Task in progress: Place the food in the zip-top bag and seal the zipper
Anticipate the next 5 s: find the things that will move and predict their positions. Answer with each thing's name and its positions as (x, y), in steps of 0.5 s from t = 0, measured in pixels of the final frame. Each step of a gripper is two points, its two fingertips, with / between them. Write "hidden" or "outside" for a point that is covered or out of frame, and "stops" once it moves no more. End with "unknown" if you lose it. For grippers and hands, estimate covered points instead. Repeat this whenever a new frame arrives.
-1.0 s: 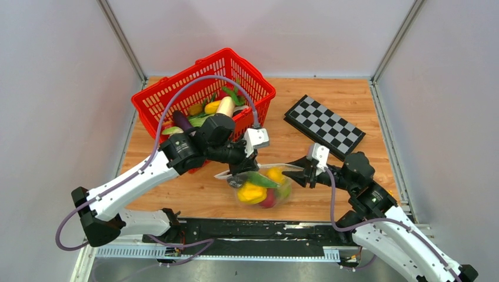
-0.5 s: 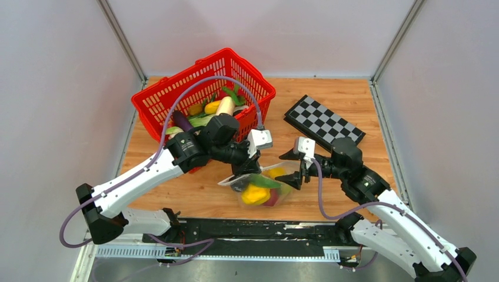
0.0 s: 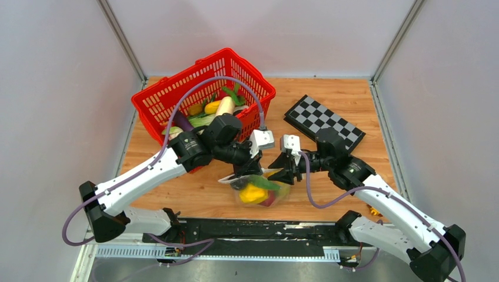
clear dotted zip-top bag of toy food: (260, 188) (264, 191) (267, 186) (275, 182) (275, 181) (275, 179) (275, 177) (279, 150) (271, 165) (267, 186) (266, 201)
robot's left gripper: (262, 172)/(262, 173) (263, 172)/(264, 172) (260, 170)/(260, 171) (252, 167)/(252, 167) (246, 160)/(246, 161) (242, 156)/(244, 159) (242, 145)/(253, 158) (240, 141)/(254, 151) (235, 136)/(251, 145) (246, 145)/(261, 156) (238, 180)/(250, 191)
robot's right gripper: (268, 177)/(268, 168) (270, 171)/(270, 169) (276, 167)/(277, 166) (283, 161)/(284, 160) (285, 160)/(285, 159) (284, 160)/(285, 159) (282, 159)/(282, 158) (288, 140)/(289, 140) (278, 173)/(278, 172) (273, 187)/(275, 178) (284, 184)/(295, 178)

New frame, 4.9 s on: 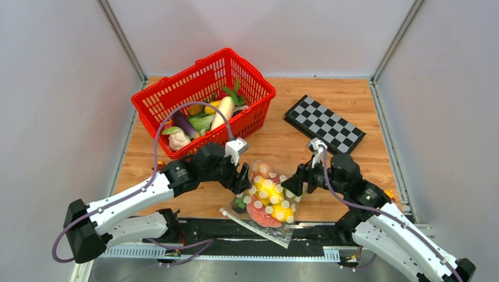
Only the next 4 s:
clear dotted zip-top bag of toy food: (264, 203) (272, 193) (280, 183) (283, 176) (282, 173) stops
robot's left gripper: (239, 175)/(252, 186) (238, 192)/(251, 202) (257, 180)/(268, 188) (262, 161)/(276, 169) (249, 157)/(264, 167) (236, 128)/(257, 140) (200, 113)/(223, 117) (183, 121)/(207, 120) (178, 122)/(202, 120)
robot's right gripper: (282, 183)/(292, 176) (287, 196)/(301, 199) (278, 172)/(293, 177) (286, 153)/(303, 159) (294, 146)/(310, 148) (299, 146)/(318, 146) (320, 125)/(346, 126) (318, 132)/(343, 134) (316, 135)/(340, 137)

